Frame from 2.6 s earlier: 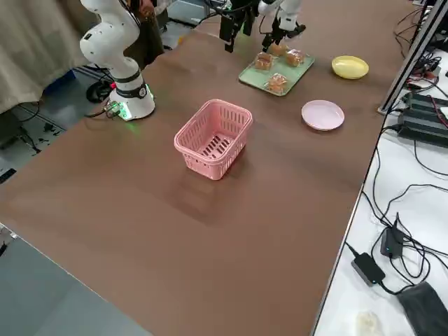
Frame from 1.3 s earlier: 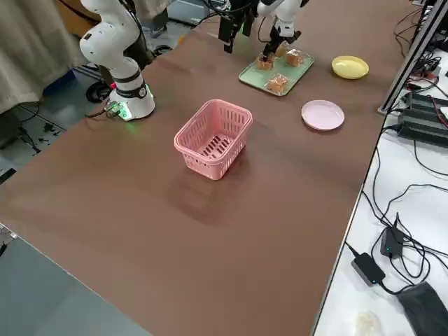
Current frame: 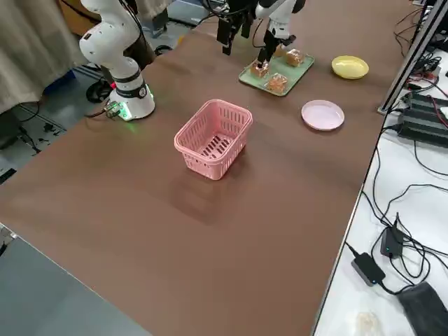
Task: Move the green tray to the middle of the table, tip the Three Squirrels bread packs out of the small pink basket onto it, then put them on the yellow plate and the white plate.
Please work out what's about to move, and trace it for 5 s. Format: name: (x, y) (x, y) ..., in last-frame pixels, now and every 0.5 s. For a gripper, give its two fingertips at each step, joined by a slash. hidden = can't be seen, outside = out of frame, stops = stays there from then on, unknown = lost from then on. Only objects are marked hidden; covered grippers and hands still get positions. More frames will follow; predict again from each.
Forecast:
robot's left gripper: (261, 67)/(268, 60) (258, 70)/(265, 64) (258, 71)/(265, 65) (285, 52)/(291, 46) (338, 15)/(341, 8) outside outside outside (330, 19)/(338, 14) (296, 48)/(307, 43) (292, 56)/(303, 51)
robot's right gripper: (227, 53)/(244, 38) (227, 53)/(244, 38) (227, 54)/(244, 38) (227, 54)/(244, 38) (229, 53)/(246, 37) (262, 53)/(272, 38) (282, 64)/(288, 50) (285, 73)/(292, 61) (279, 78)/(288, 67) (276, 87)/(285, 76) (276, 87)/(284, 79)

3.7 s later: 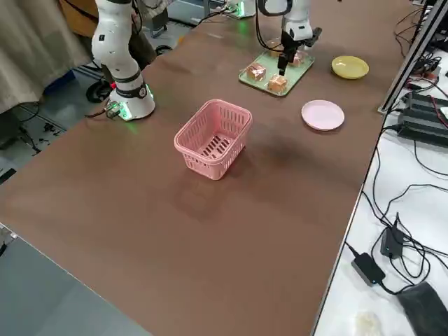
wrapped bread pack: (277, 83) (277, 84) (277, 84) (280, 85) (291, 87) (303, 89) (313, 92) (316, 103) (319, 112) stops
wrapped bread pack: (295, 57) (295, 57) (295, 57) (295, 57) (295, 58) (296, 58) (296, 59) hidden hidden (346, 38) (349, 45)
robot's left gripper: outside (317, 31)/(326, 27) (293, 52)/(304, 47) (293, 57)/(303, 52) (297, 58)/(308, 52) (298, 58)/(309, 52) (296, 60)/(306, 54) (293, 65)/(303, 59) (303, 62)/(309, 57) (334, 46)/(337, 42) (356, 48)/(358, 44)
robot's right gripper: (282, 75)/(290, 63) (278, 81)/(286, 71) (276, 88)/(285, 77) (278, 86)/(284, 79) (284, 80)/(288, 75) (298, 81)/(302, 76) (314, 95)/(319, 89) (322, 111)/(326, 105) (320, 112)/(325, 105) (321, 103)/(329, 89) (303, 71)/(312, 59)

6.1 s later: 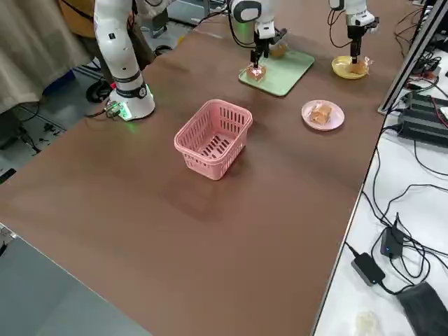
wrapped bread pack: (256, 71) (256, 71) (256, 71) (259, 73) (266, 76) (286, 82) (306, 88) (326, 94) (328, 99) (328, 102) (329, 104)
robot's left gripper: (356, 61)/(359, 54) (344, 60)/(348, 52) (305, 52)/(314, 45) (277, 47)/(290, 42) (273, 48)/(287, 44) (270, 48)/(284, 44) (272, 49)/(286, 45) (273, 51)/(285, 48) (291, 48)/(297, 46) (333, 30)/(338, 26) (358, 42)/(360, 38)
robot's right gripper: (257, 67)/(266, 58) (256, 74)/(265, 65) (254, 75)/(263, 66) (255, 74)/(262, 68) (267, 76)/(271, 73) (290, 76)/(295, 71) (317, 84)/(321, 79) (328, 95)/(330, 89) (332, 100)/(332, 95) (330, 104)/(330, 99) (332, 106)/(332, 99)

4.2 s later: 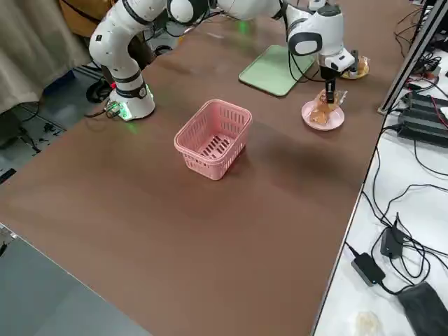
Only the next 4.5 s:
robot's left gripper: (309, 40)/(315, 36) (345, 33)/(348, 29) (361, 47)/(363, 42) (362, 53)/(363, 49) (356, 58)/(359, 53) (355, 59)/(359, 51) (358, 57)/(362, 48) (364, 51)/(366, 42) (369, 35)/(372, 26) outside
robot's right gripper: (331, 101)/(332, 96) (331, 105)/(331, 100) (331, 106)/(332, 98) (329, 108)/(330, 94) (326, 107)/(326, 94) (321, 103)/(322, 89) (319, 94)/(321, 80) (296, 75)/(306, 58) (250, 44)/(265, 27) (241, 44)/(255, 28)

